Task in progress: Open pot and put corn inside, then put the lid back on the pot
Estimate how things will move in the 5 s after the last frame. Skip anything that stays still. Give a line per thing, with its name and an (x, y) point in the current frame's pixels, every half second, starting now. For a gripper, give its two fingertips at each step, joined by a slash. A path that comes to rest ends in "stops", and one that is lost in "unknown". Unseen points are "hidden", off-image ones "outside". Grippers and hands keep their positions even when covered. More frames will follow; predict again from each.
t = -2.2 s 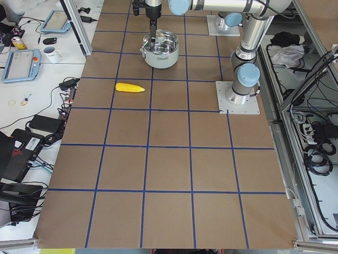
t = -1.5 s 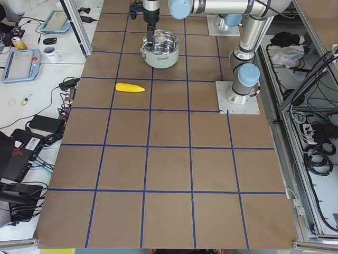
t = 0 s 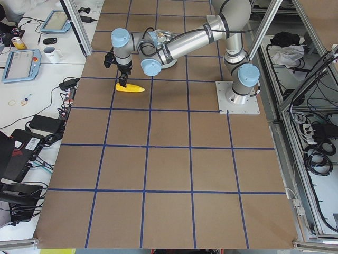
yellow corn cob: (129, 88) (129, 88) (129, 88) (129, 88) (130, 88) (131, 85) (132, 82) (137, 74) (144, 64) (150, 56) (150, 55)
robot's left gripper: (126, 88)/(130, 76) (125, 94)/(129, 82) (126, 91)/(129, 79) (126, 91)/(129, 79) (126, 94)/(129, 83) (127, 94)/(129, 86) (127, 90)/(129, 85) (137, 75)/(138, 71) (146, 63)/(147, 59) (147, 61)/(148, 56) (148, 60)/(148, 56)

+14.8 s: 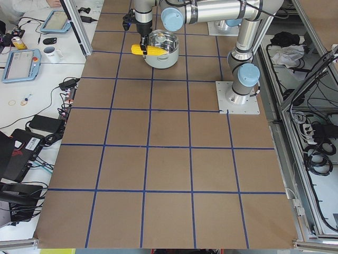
glass pot lid: (161, 41) (161, 41) (161, 41) (161, 41) (161, 41) (161, 41) (161, 41) (161, 41) (161, 40) (160, 37) (158, 29)
robot's right gripper: outside outside (155, 7)/(154, 1) (152, 20)/(151, 14) (155, 31)/(154, 23) (158, 38)/(157, 29) (159, 42)/(158, 34) (160, 42)/(158, 35) (161, 41)/(160, 36) (161, 39)/(160, 35) (159, 27)/(157, 23)

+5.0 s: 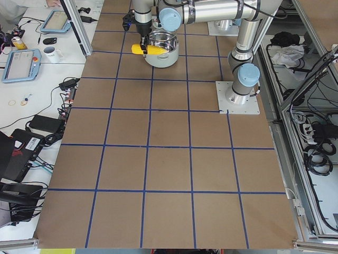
yellow corn cob: (149, 50) (154, 43) (160, 36) (162, 37) (162, 42) (161, 48) stops
glass pot lid: (158, 29) (154, 18) (150, 6) (148, 1) (148, 1) (148, 1) hidden hidden hidden hidden hidden
robot's left gripper: (146, 55)/(147, 51) (151, 43)/(151, 39) (160, 36)/(160, 32) (158, 40)/(158, 37) (159, 44)/(159, 40) (160, 46)/(160, 37) (150, 45)/(152, 35) (136, 48)/(139, 38) (133, 58)/(137, 48) (137, 56)/(139, 46) (140, 55)/(142, 45)
robot's right gripper: (159, 28)/(157, 23) (152, 11)/(151, 6) (148, 2)/outside outside outside outside outside outside outside outside outside

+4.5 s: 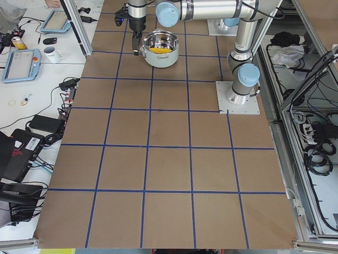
glass pot lid: hidden hidden hidden (157, 23) (158, 31) (159, 36) (160, 37) stops
robot's right gripper: outside outside (153, 13)/(153, 9) (156, 23)/(156, 19) (157, 30)/(158, 27) (158, 34)/(158, 30) (159, 35)/(160, 32) (160, 37)/(161, 33) stops

